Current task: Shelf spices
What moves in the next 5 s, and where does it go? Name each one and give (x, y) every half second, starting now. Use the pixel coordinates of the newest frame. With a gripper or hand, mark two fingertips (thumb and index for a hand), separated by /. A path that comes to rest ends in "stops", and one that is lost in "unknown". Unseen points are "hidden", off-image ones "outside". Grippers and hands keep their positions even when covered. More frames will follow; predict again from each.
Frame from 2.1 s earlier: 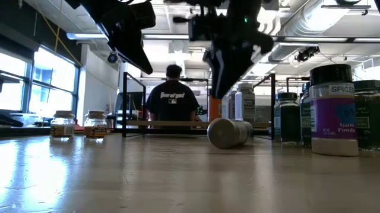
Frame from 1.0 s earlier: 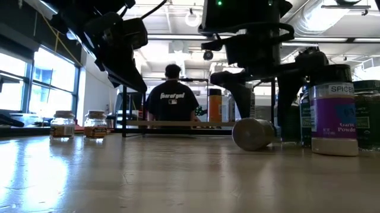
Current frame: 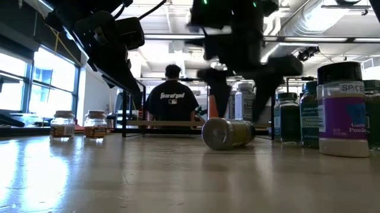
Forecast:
yellow-green spice jar with black cap: (229, 134) (216, 106) (205, 89) (199, 87) (197, 87) (159, 61) (151, 43) (154, 29) (157, 14) (186, 46) (211, 78)
robot's left gripper: (138, 93)/(138, 92) (141, 87)/(141, 86) (165, 73)/(161, 65) (186, 89)/(188, 82) (188, 88)/(189, 83) (151, 73)/(150, 64) (151, 29)/(145, 13) (153, 24)/(148, 8) (154, 26)/(148, 9) (154, 55)/(149, 39) (151, 75)/(151, 62)
robot's right gripper: (253, 121)/(222, 118) (237, 139)/(220, 134) (231, 94)/(221, 99) (216, 93)/(209, 99) (215, 90)/(205, 98) (232, 81)/(222, 86) (183, 20)/(185, 36) outside/(174, 3) outside/(166, 13) (187, 9)/(188, 20) (211, 74)/(212, 77)

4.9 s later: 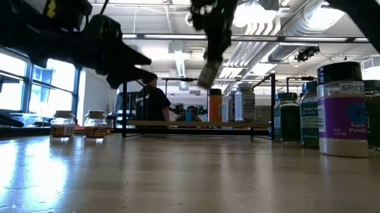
yellow-green spice jar with black cap: (210, 72) (217, 99) (218, 104) stops
robot's left gripper: (151, 76)/(150, 64) (152, 75)/(151, 62) (152, 74)/(151, 61) (152, 73)/(150, 60) (152, 73)/(150, 60) (152, 72)/(150, 58) (152, 72)/(149, 59) (147, 65)/(141, 49) (131, 53)/(117, 32) (124, 51)/(107, 29) (121, 50)/(102, 28)
robot's right gripper: (208, 60)/(211, 63) (213, 93)/(215, 94) (215, 94)/(216, 94) (212, 94)/(213, 94) (212, 94)/(212, 94) (207, 86)/(209, 84) (215, 52)/(215, 53) (307, 11)/(285, 30) outside/(356, 60) (370, 59)/(315, 68) (363, 83)/(310, 86)

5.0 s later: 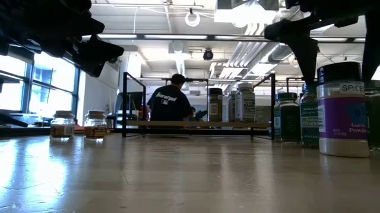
garlic powder bottle with purple label: (343, 110) (315, 96) (249, 135) (255, 135) (252, 126) (218, 85) (192, 82) (185, 88) (179, 93) (174, 98) (172, 103)
robot's left gripper: (121, 50)/(102, 28) (122, 51)/(104, 29) (120, 49)/(101, 27) (119, 51)/(99, 29) (120, 50)/(100, 29) (131, 49)/(115, 47) (166, 56)/(162, 66) (175, 68)/(169, 81) (170, 83)/(166, 91) (164, 101)/(158, 110) (157, 115)/(150, 122)
robot's right gripper: (363, 83)/(310, 86) (311, 62)/(296, 67) (248, 37)/(243, 41) (296, 104)/(261, 112) (314, 153)/(280, 148) (244, 83)/(244, 93) (225, 86)/(228, 96) (210, 79)/(215, 93) (207, 78)/(213, 93) (199, 81)/(205, 95) (184, 84)/(193, 96)

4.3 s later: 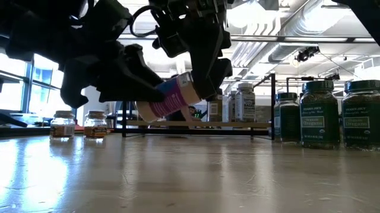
garlic powder bottle with purple label: (175, 96) (173, 101) (171, 106) (169, 110) (168, 110) (166, 111) (178, 93) (198, 64) (209, 87) (213, 99) (215, 102)
robot's left gripper: (167, 95)/(161, 104) (160, 110)/(154, 118) (153, 120)/(146, 127) (149, 124)/(143, 130) (146, 126)/(140, 131) (130, 129)/(122, 136) (129, 129)/(122, 136) (106, 113)/(101, 120) (106, 109)/(101, 116) stops
robot's right gripper: (203, 81)/(209, 94) (191, 85)/(198, 97) (170, 83)/(181, 95) (169, 87)/(178, 94) (166, 84)/(172, 91) (159, 82)/(167, 90) (161, 85)/(166, 88) (192, 49)/(197, 49) (203, 80)/(209, 79) (204, 84)/(212, 82) (208, 83)/(215, 79)

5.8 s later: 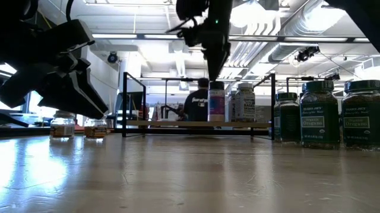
robot's left gripper: (106, 109)/(102, 115) (106, 109)/(102, 115) (106, 109)/(102, 115) (108, 108)/(103, 113) (108, 108)/(103, 113) (106, 91)/(101, 95) (101, 47)/(94, 43) outside outside (191, 26)/(191, 26) (211, 81)/(211, 81)
robot's right gripper: (212, 81)/(212, 81) (215, 88)/(216, 88) (213, 88)/(213, 88) (216, 90)/(216, 90) (215, 89)/(215, 89) (204, 78)/(204, 78) (301, 1)/(300, 3) outside outside (301, 10)/(300, 19) (291, 20)/(291, 29)

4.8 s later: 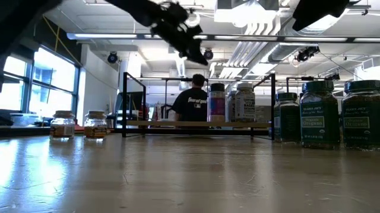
human hand: outside outside (119, 0)/(98, 11) (74, 1)/(66, 7) (102, 6)/(92, 25) (156, 12)/(142, 33) (148, 7)/(137, 30) (93, 5)/(81, 24) (36, 1)/(15, 15) outside outside
robot's left gripper: (209, 66)/(209, 66) (214, 93)/(214, 93) (212, 102)/(212, 102) (209, 106)/(209, 106) (205, 111)/(205, 111) (213, 102)/(213, 102) (214, 103)/(214, 103) (208, 110)/(208, 110) (198, 112)/(198, 112) (203, 113)/(203, 113) (208, 111)/(208, 111)
robot's right gripper: (293, 20)/(292, 29) (291, 20)/(291, 29) (289, 21)/(288, 29) (288, 19)/(288, 28) (285, 22)/(285, 30) (284, 24)/(284, 32) (284, 23)/(284, 32) (284, 24)/(284, 32) (288, 26)/(287, 34) stops

